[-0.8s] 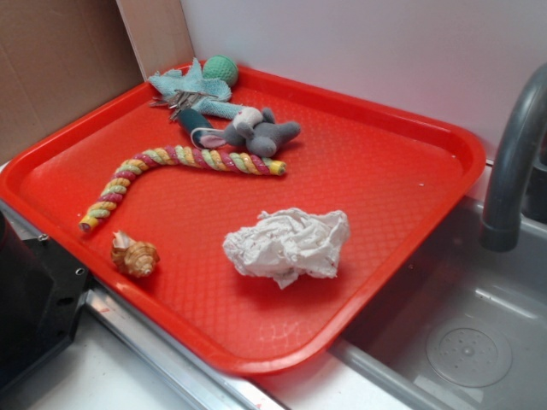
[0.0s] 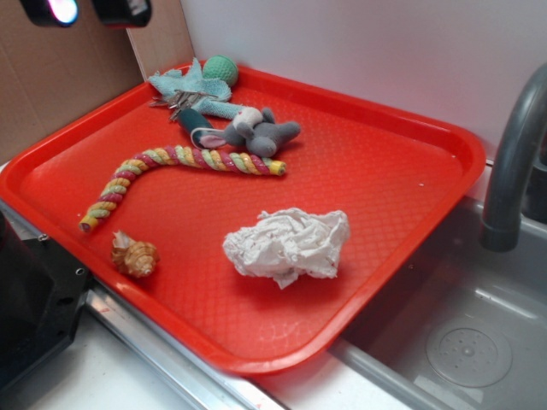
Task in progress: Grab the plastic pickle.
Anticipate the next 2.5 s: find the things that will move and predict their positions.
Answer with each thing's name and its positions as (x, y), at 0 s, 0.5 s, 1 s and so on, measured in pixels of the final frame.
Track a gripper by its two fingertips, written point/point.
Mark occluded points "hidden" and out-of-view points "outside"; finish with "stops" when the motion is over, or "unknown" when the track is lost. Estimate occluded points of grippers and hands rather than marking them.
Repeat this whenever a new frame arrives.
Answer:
dark green plastic pickle: (197, 128) (197, 128) (197, 128) (181, 135) (120, 94) hidden
gray plush bunny: (255, 132) (255, 132) (255, 132) (253, 138) (244, 143) (239, 145)
multicolored twisted rope: (171, 171) (171, 171) (171, 171) (169, 177) (161, 188) (157, 192)
robot's right gripper: (76, 27)/(135, 25) (138, 56)/(199, 28) (176, 125)/(232, 104) (184, 158)/(227, 144) (119, 136)/(160, 129) outside

